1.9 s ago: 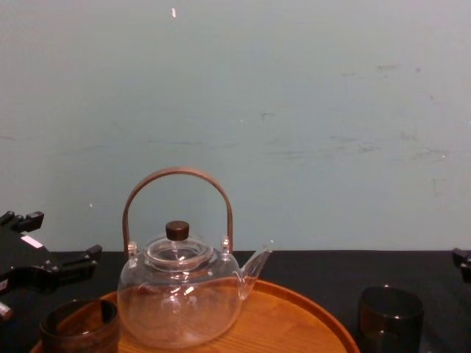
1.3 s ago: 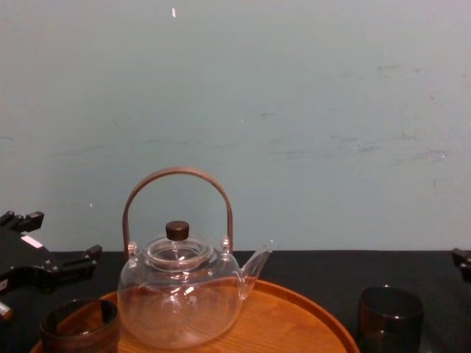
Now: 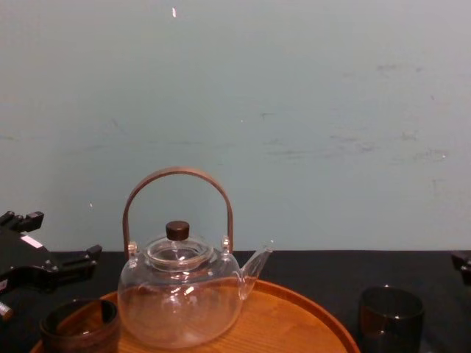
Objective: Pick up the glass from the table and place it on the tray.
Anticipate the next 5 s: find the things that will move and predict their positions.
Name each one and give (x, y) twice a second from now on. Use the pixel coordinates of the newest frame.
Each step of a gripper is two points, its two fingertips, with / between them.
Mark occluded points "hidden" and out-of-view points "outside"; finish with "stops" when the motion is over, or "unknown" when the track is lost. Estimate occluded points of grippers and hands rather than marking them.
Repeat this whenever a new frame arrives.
right gripper: (454, 259)/(470, 228) outside outside outside outside outside outside outside outside outside (401, 352)/(434, 352)

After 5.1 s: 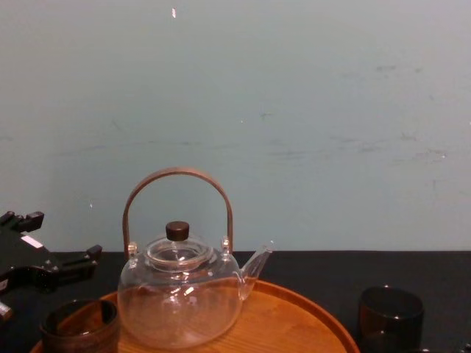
dark tinted glass: hidden hidden (425, 352) (414, 345) (364, 342) (314, 338) (279, 340) (267, 349) (262, 352) stops
right gripper: (401, 352)/(434, 352) (401, 352)/(434, 352) (400, 352)/(434, 352) (385, 347)/(425, 302) (335, 345)/(372, 298) (284, 343)/(319, 294) (250, 344)/(283, 301) (242, 351)/(270, 323) (237, 352)/(263, 338) (237, 352)/(263, 347) (235, 352)/(266, 351)

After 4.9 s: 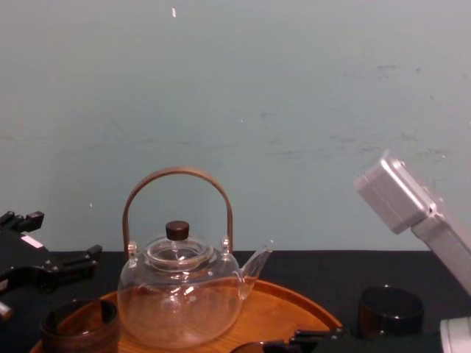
right gripper: (235, 352)/(266, 352) (233, 352)/(267, 349) (233, 352)/(267, 349) (261, 352)/(293, 346) (323, 352)/(358, 329) (382, 347)/(419, 312) (417, 333)/(456, 299) (407, 325)/(448, 296) (393, 321)/(436, 293) (380, 321)/(423, 294) (369, 321)/(411, 295)

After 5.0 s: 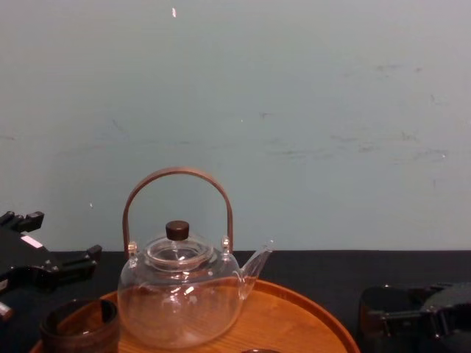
dark tinted glass: (390, 326) (390, 326) (390, 326) (390, 326) (368, 305) (339, 280) (310, 278) (296, 298) (292, 311) (292, 319) (292, 326)
right gripper: (369, 321)/(411, 295) (360, 321)/(401, 293) (361, 320)/(401, 294) (362, 319)/(400, 294) (341, 298)/(378, 272) (314, 273)/(350, 245) (285, 272)/(321, 243) (271, 293)/(307, 262) (266, 307)/(302, 275) (266, 316)/(302, 282) (266, 325)/(302, 290)

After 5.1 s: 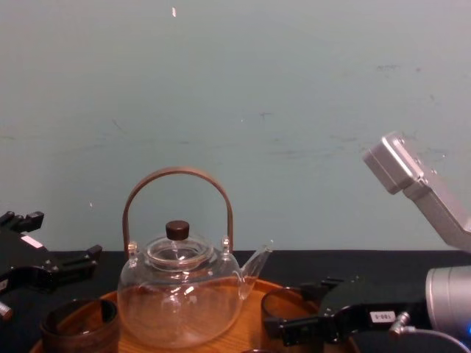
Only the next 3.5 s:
right gripper: (266, 327)/(302, 291) (266, 327)/(302, 291) (293, 315)/(326, 278) (349, 304)/(382, 264) (410, 273)/(452, 241) (439, 256)/(470, 224) (428, 254)/(470, 222) (428, 255)/(470, 223)

